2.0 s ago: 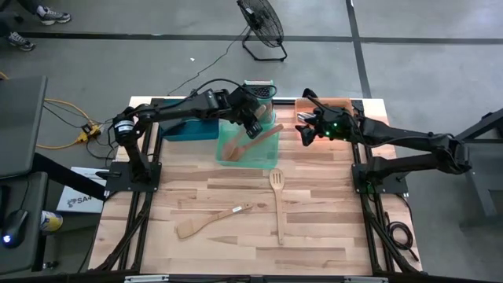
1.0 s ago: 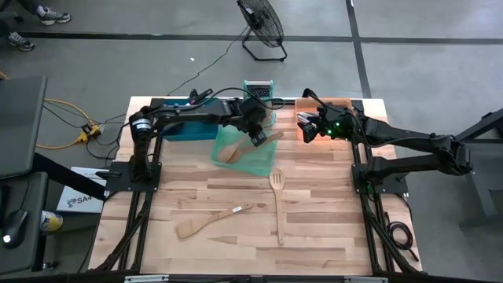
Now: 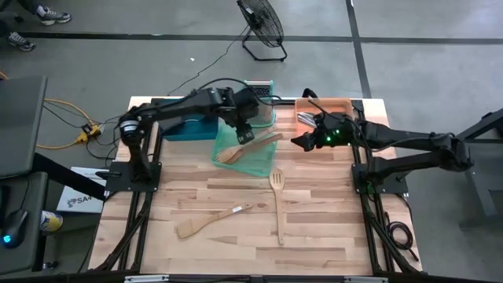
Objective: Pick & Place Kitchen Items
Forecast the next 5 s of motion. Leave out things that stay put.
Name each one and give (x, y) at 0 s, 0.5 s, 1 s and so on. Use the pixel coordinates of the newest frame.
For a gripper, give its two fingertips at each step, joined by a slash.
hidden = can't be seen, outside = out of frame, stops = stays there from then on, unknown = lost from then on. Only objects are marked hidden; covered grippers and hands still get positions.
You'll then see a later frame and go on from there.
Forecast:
robot's left gripper: (245, 121)/(248, 129) (227, 119)/(230, 128) (215, 130)/(216, 139) (210, 132)/(211, 141) stops
robot's right gripper: (292, 140)/(298, 138) (282, 152)/(288, 151) (273, 177)/(280, 176) (283, 212)/(291, 211) (276, 215)/(286, 213) (276, 209)/(288, 206) (271, 209)/(282, 207) (275, 210)/(284, 208) (279, 210)/(285, 209) (281, 211)/(284, 210) (285, 213)/(289, 213)

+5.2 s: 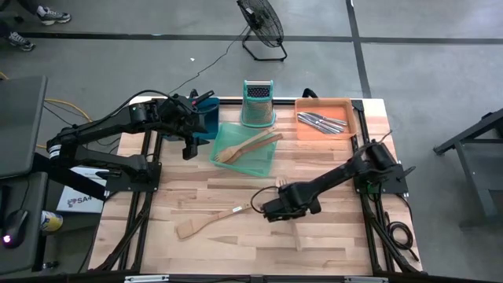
slotted wooden spoon: (289, 211) (288, 203) (280, 184) (274, 152) (277, 124) (284, 101) (275, 95) (267, 84) (262, 82) stops
robot's left gripper: (208, 132)/(209, 141) (210, 131)/(211, 140) (216, 126)/(216, 136) (225, 123)/(225, 132) (241, 119)/(243, 127) (260, 115)/(261, 123) (265, 105)/(266, 113) (265, 104)/(266, 112) (266, 109)/(265, 117) (266, 111)/(265, 119) (265, 113)/(265, 117)
robot's right gripper: (290, 214)/(293, 213) (288, 205)/(292, 205) (281, 190)/(284, 189) (272, 160)/(275, 158) (289, 129)/(292, 127) (288, 114)/(290, 111) (275, 108)/(276, 105) (268, 99)/(269, 95) (261, 98)/(261, 94) stops

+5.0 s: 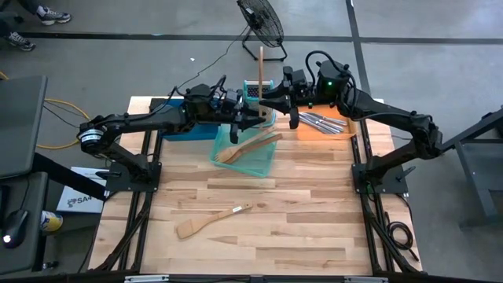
slotted wooden spoon: (261, 81) (264, 87) (267, 98) (261, 110) (254, 122) (249, 133) (251, 137) (251, 141) (251, 145) stops
robot's left gripper: (265, 113)/(265, 117) (265, 113)/(265, 117) (255, 123)/(256, 126) (237, 139)/(238, 142) (228, 141)/(229, 145) (227, 146)/(228, 150) (226, 150)/(228, 153) (225, 151)/(227, 155) (225, 150)/(227, 154) (217, 152)/(218, 156) (216, 159)/(217, 163)
robot's right gripper: (261, 101)/(261, 98) (266, 108)/(265, 93) (292, 96)/(298, 82) (303, 88)/(311, 77) (305, 81)/(315, 74) (302, 82)/(313, 75) (300, 81)/(311, 75) (301, 81)/(313, 75) (301, 82)/(313, 77) (302, 89)/(314, 83) (299, 96)/(311, 89)

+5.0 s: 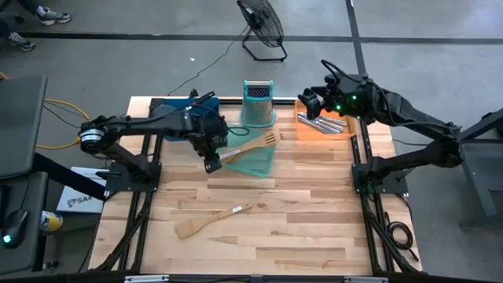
flat wooden spatula: (211, 220) (211, 220) (211, 220) (211, 220) (211, 220) (211, 220) (211, 219) (211, 220) (214, 220) (217, 215) (219, 209)
robot's left gripper: (216, 159)/(217, 163) (214, 186)/(214, 191) (210, 202)/(211, 207) (209, 206)/(210, 221) (208, 208)/(211, 222) (206, 210)/(209, 224) (208, 211)/(211, 225) (210, 216)/(211, 222) (209, 221)/(210, 225) stops
robot's right gripper: (299, 96)/(311, 89) (294, 110)/(303, 100) (292, 117)/(300, 105) (294, 120)/(301, 108) (294, 121)/(302, 108) (296, 123)/(303, 111) (296, 123)/(303, 111) (296, 123)/(304, 111) stops

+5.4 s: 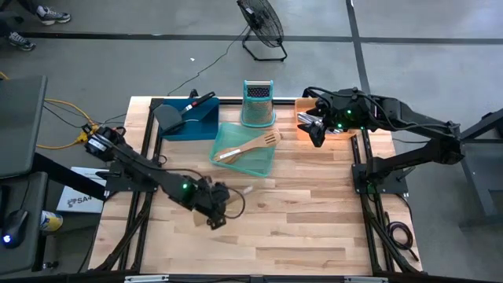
flat wooden spatula: (221, 205) (247, 177) (252, 145) (249, 141) (247, 144) stops
robot's left gripper: (222, 203)/(223, 207) (247, 181)/(248, 184) (253, 149)/(254, 152) (246, 136)/(247, 140) (242, 141)/(243, 144) (238, 144)/(240, 147) (238, 143)/(241, 150) (246, 142)/(248, 150) (250, 148)/(254, 155) (232, 146)/(234, 152) (216, 142)/(217, 148)
robot's right gripper: (298, 126)/(306, 114) (298, 126)/(306, 114) (298, 125)/(306, 113) (299, 124)/(307, 112) (298, 124)/(307, 112) (299, 123)/(307, 111) (305, 125)/(313, 114) (326, 117)/(338, 107) (317, 148)/(323, 142) (313, 170)/(311, 159) (321, 170)/(316, 159)

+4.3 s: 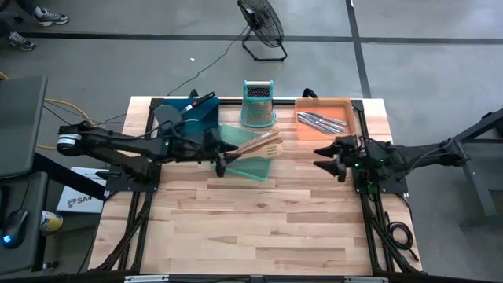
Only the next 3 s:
robot's left gripper: (240, 148)/(242, 155) (222, 143)/(224, 149) (208, 141)/(209, 147) (202, 144)/(204, 150) (198, 146)/(199, 153) stops
robot's right gripper: (314, 162)/(314, 152) (318, 172)/(314, 161) (321, 170)/(316, 159) stops

